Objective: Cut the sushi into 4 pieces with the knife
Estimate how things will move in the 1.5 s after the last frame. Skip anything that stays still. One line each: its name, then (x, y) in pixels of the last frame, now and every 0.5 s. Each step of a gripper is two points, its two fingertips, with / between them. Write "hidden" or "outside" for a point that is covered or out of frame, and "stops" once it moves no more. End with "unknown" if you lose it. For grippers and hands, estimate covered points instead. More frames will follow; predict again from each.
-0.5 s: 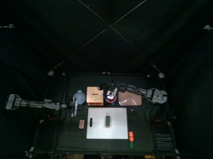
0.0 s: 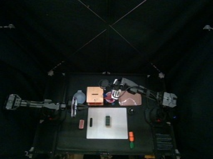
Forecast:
red knife: (108, 99) (103, 104) (103, 106) (103, 106)
left gripper: (88, 108)/(88, 107) (87, 109)/(87, 105) (92, 110)/(91, 103) (97, 111)/(97, 104)
right gripper: (108, 97)/(108, 99) (108, 103)/(108, 104) (112, 106)/(112, 107) (115, 106)/(115, 107)

